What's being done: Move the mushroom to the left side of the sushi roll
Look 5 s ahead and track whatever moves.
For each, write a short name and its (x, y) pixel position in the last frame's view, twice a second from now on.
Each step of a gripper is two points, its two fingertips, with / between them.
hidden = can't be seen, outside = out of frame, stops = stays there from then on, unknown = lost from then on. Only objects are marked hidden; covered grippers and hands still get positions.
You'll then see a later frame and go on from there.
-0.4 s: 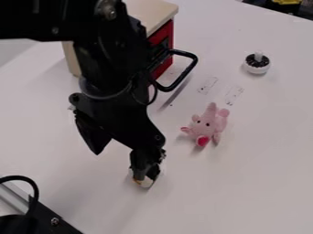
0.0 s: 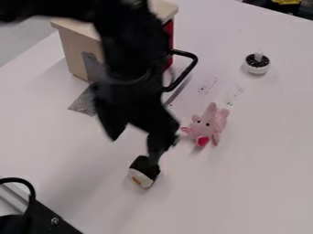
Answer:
black and white mushroom: (257, 64) (257, 64) (257, 64) (257, 64) (257, 64) (257, 58) (254, 33) (200, 58) (115, 127) (74, 171) (67, 167)
black robot gripper: (114, 141)/(153, 165) (160, 96)/(196, 114) (206, 52)/(239, 64) (234, 40)/(264, 50) (242, 63)/(271, 74) (239, 61)/(268, 71) (235, 37)/(267, 48) (180, 63)/(215, 78) (95, 130)/(130, 148) (57, 173)/(91, 191) (52, 168)/(85, 185)

